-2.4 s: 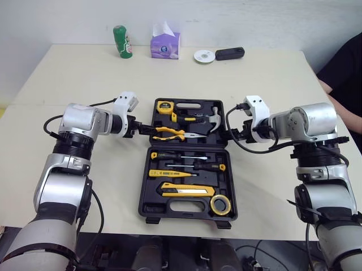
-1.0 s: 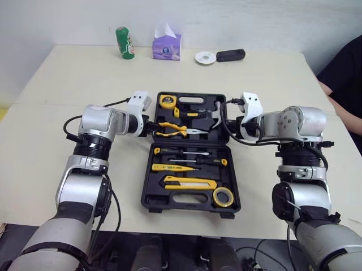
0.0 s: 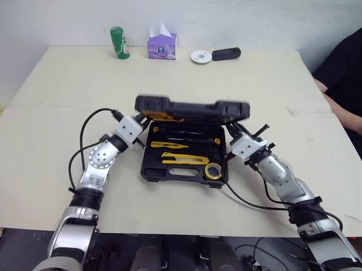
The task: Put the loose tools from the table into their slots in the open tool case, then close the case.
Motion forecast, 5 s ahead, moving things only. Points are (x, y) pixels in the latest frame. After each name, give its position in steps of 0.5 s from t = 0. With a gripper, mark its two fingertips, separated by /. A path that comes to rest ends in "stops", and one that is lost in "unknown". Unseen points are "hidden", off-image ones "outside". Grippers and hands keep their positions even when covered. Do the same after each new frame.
black plastic tool case: (189, 139) (186, 154) (189, 155) (191, 155) (192, 155) (193, 155) (206, 160) (218, 165) (215, 164) (209, 161) (205, 159)
left gripper: (152, 114)/(156, 117) (114, 130)/(129, 146) (110, 125)/(122, 137) (128, 123)/(136, 131) (145, 121)/(149, 126) (160, 121)/(161, 123) (162, 132)/(162, 135) (167, 148)/(167, 151) (169, 148)/(169, 151) (171, 145)/(171, 148) (169, 140)/(169, 142)
right gripper: (228, 119)/(225, 121) (250, 144)/(237, 160) (256, 176)/(247, 192) (243, 183)/(237, 194) (230, 190)/(227, 196) (219, 194)/(218, 197) (231, 190)/(230, 193) (244, 184)/(243, 187) (242, 178)/(240, 180) (236, 172)/(235, 174) (235, 169)/(234, 172)

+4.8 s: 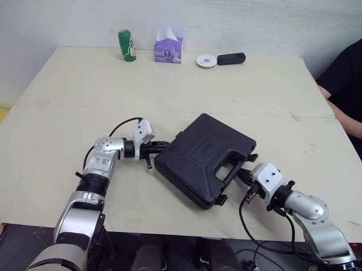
black plastic tool case: (206, 160) (204, 159) (202, 158) (201, 157) (201, 157) (200, 158) (199, 159) stops
left gripper: (171, 143)/(171, 146) (166, 135)/(166, 137) (160, 126)/(160, 129) (180, 115)/(180, 118) (232, 128)/(232, 131) (240, 136)/(239, 138) (238, 139)/(237, 141) (235, 141)/(234, 143) (233, 141)/(232, 143) (228, 142)/(228, 144) (217, 147)/(216, 151)
right gripper: (232, 168)/(231, 170) (239, 172)/(238, 174) (246, 176)/(244, 179) (256, 175)/(254, 178) (255, 164)/(253, 167) (249, 160)/(248, 163) (248, 156)/(246, 158) (245, 152)/(243, 154) (241, 153)/(239, 156) (241, 156)/(239, 158) (252, 171)/(251, 174)

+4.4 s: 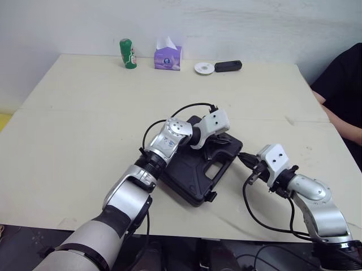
black plastic tool case: (193, 160) (196, 160) (199, 159) (201, 159) (201, 159) (200, 159) (198, 160) stops
left gripper: (231, 141)/(230, 143) (219, 146)/(219, 149) (208, 152)/(207, 156) (199, 160)/(199, 164) (203, 179)/(203, 182) (204, 182)/(203, 185) stops
right gripper: (239, 152)/(237, 155) (250, 168)/(248, 170) (261, 183)/(260, 186) (264, 197)/(262, 201) (232, 206)/(231, 210) (220, 203)/(219, 207) (214, 198)/(213, 201) (211, 197)/(210, 200) (208, 197)/(208, 201) (206, 198)/(205, 202) (210, 200)/(209, 204)

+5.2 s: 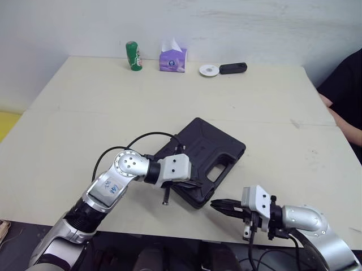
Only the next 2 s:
left gripper: (203, 183)/(202, 186) (200, 181)/(199, 184) (184, 172)/(184, 175) (121, 145)/(125, 152) (46, 149)/(63, 168)
right gripper: (211, 201)/(210, 205) (207, 197)/(206, 201) (220, 187)/(220, 191) (275, 159)/(271, 169) (322, 133)/(308, 161)

